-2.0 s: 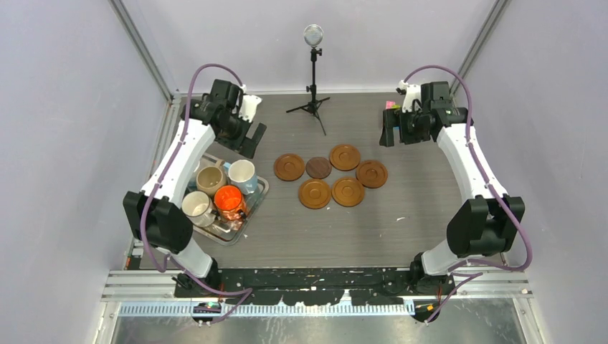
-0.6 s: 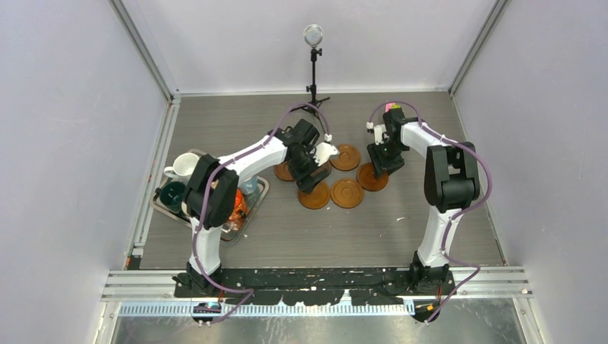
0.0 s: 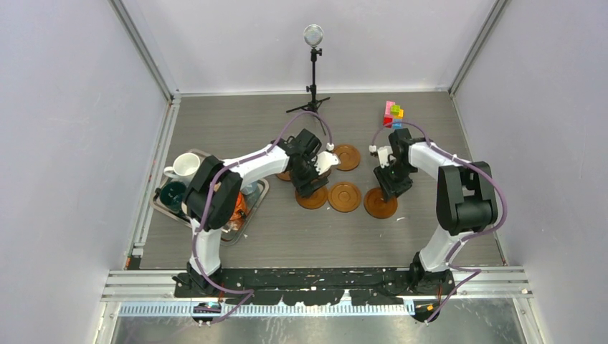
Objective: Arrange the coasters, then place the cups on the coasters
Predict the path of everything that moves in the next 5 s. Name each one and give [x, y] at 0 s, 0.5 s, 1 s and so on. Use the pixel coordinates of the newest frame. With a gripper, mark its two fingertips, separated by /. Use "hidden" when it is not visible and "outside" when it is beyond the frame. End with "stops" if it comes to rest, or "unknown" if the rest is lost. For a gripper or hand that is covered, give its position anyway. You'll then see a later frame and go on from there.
brown wooden coaster: [381, 202] [391, 212] [396, 214] stops
brown wooden coaster: [312, 195] [311, 206] [311, 216] [311, 216] [311, 216] [311, 216] [311, 216] [309, 217] [306, 219] stops
brown wooden coaster: [345, 197] [345, 197] [345, 197] [345, 197] [346, 201] [349, 209] [350, 213] stops
robot's left gripper: [302, 181]/[310, 197] [300, 198]/[304, 216] [298, 198]/[304, 220] [286, 171]/[300, 191] [284, 169]/[298, 189] [285, 167]/[299, 187] [295, 189]/[304, 209] [302, 194]/[310, 215] [297, 197]/[304, 217] [298, 188]/[307, 210] [295, 160]/[308, 182]
robot's right gripper: [386, 200]/[394, 196] [400, 210]/[408, 206] [394, 193]/[410, 186] [351, 181]/[367, 173] [342, 192]/[354, 184] [352, 207]/[361, 200] [355, 213]/[364, 207] [356, 214]/[364, 208] [355, 213]/[364, 208] [342, 198]/[358, 189] [348, 152]/[365, 148]

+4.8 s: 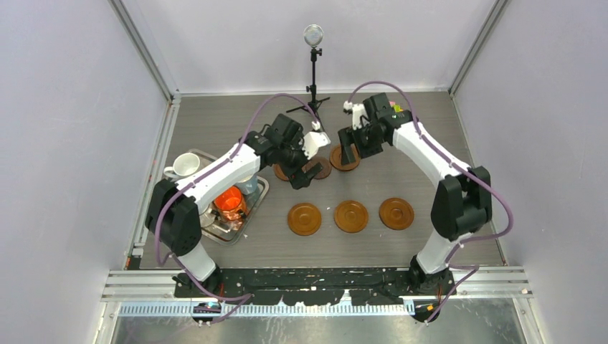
brown wooden coaster: [345, 157] [345, 157] [345, 157] [345, 157] [345, 157] [362, 168] [383, 174] [390, 175] stops
small dark wooden coaster: [318, 167] [318, 167] [318, 167] [318, 167] [318, 167] [318, 167] [318, 167] [320, 169] [326, 171] [333, 174] [333, 174]
robot's left gripper: [297, 164]/[309, 185] [291, 154]/[305, 175] [291, 154]/[305, 175] [293, 159]/[306, 179] [292, 157]/[305, 177] [300, 153]/[311, 171] [310, 152]/[321, 168] [314, 157]/[323, 170] [326, 158]/[332, 166] [333, 160]/[341, 173] [325, 161]/[333, 172]
robot's right gripper: [343, 163]/[360, 157] [346, 152]/[363, 148] [351, 158]/[362, 153] [352, 160]/[365, 156] [348, 155]/[360, 150] [367, 166]/[376, 163] [390, 173]/[399, 171] [398, 174]/[407, 174] stops

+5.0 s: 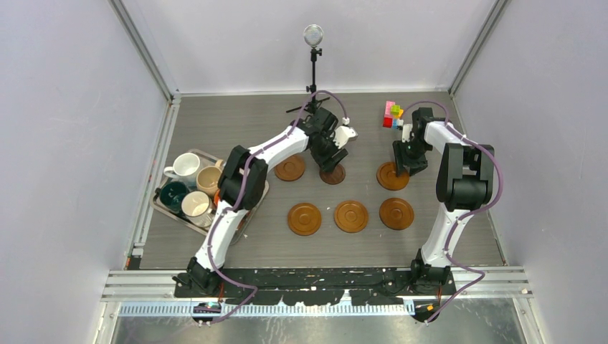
brown wooden coaster: [289, 167] [289, 167] [289, 167] [289, 167] [289, 167] [289, 169] [297, 174] stops
robot's left gripper: [326, 161]/[333, 172] [334, 164]/[339, 172] [347, 163]/[352, 172] [339, 158]/[350, 175] [282, 142]/[297, 155] [278, 151]/[290, 164] [293, 164]/[300, 174] [295, 163]/[302, 173] [289, 149]/[303, 166] [227, 131]/[243, 149] [216, 143]/[219, 164]
robot's right gripper: [398, 175]/[410, 174] [397, 173]/[411, 172] [395, 173]/[411, 172] [393, 168]/[410, 168] [390, 160]/[408, 161] [390, 161]/[407, 161] [390, 161]/[407, 161] [389, 160]/[407, 161] [387, 160]/[405, 161] [381, 151]/[398, 151] [379, 149]/[396, 149]

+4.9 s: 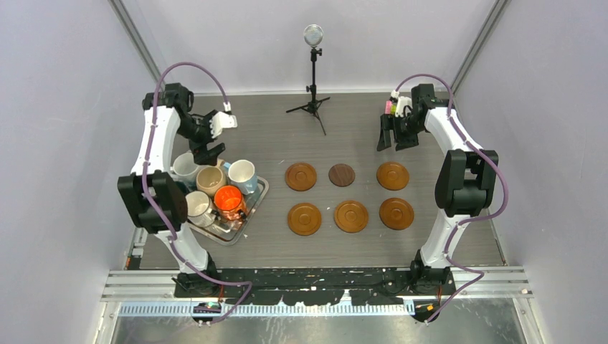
light blue mug: [242, 176] [242, 176] [246, 177] [251, 178] [255, 176] [270, 161] [339, 150] [385, 155] [395, 159] stops
robot's left gripper: [214, 142]/[217, 164] [229, 154]/[228, 171] [233, 162]/[232, 176] [240, 173]/[238, 184] [241, 179]/[241, 182] [248, 168]/[249, 172] [321, 152]/[323, 156] [376, 164]/[379, 167] [383, 170]/[385, 172] [385, 173]/[387, 176] [385, 176]/[388, 178]
robot's right gripper: [379, 149]/[395, 149] [380, 150]/[397, 150] [380, 150]/[398, 150] [381, 152]/[398, 151] [381, 152]/[399, 152] [383, 150]/[401, 151] [409, 136]/[428, 143] [431, 142]/[449, 153] stops

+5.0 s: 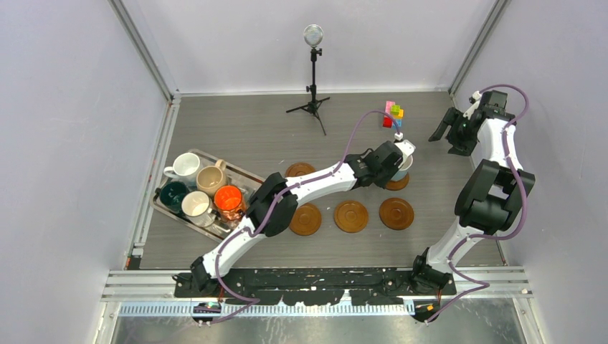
robot's left gripper: [385, 176]/[388, 178] [385, 177]/[388, 179] [385, 177]/[388, 179] [382, 176]/[387, 181] [377, 172]/[392, 186] [350, 163]/[370, 185] [232, 128]/[260, 137] [139, 151]/[162, 158] [148, 157]/[161, 171] [163, 158]/[170, 174] [175, 164]/[179, 178]

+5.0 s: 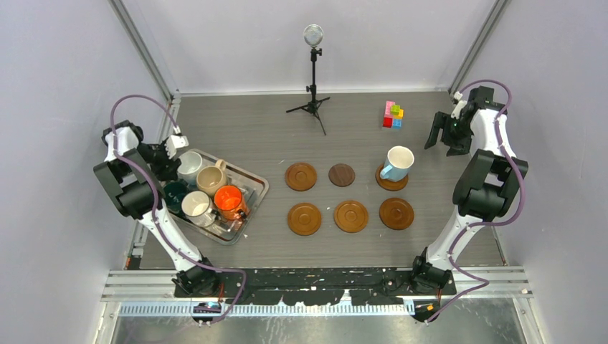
white mug: [188, 166] [192, 162] [193, 149] [240, 111] [310, 139] [339, 156] [343, 163] stops
robot's left gripper: [175, 165]/[179, 178] [180, 169]/[181, 172] [178, 159]/[180, 162] [222, 122]/[225, 124] [301, 151]/[303, 153] [326, 167]/[329, 170] [330, 175]/[333, 178] [329, 179]/[332, 182] [325, 173]/[338, 185] [284, 154]/[305, 169] [195, 149]/[221, 155]

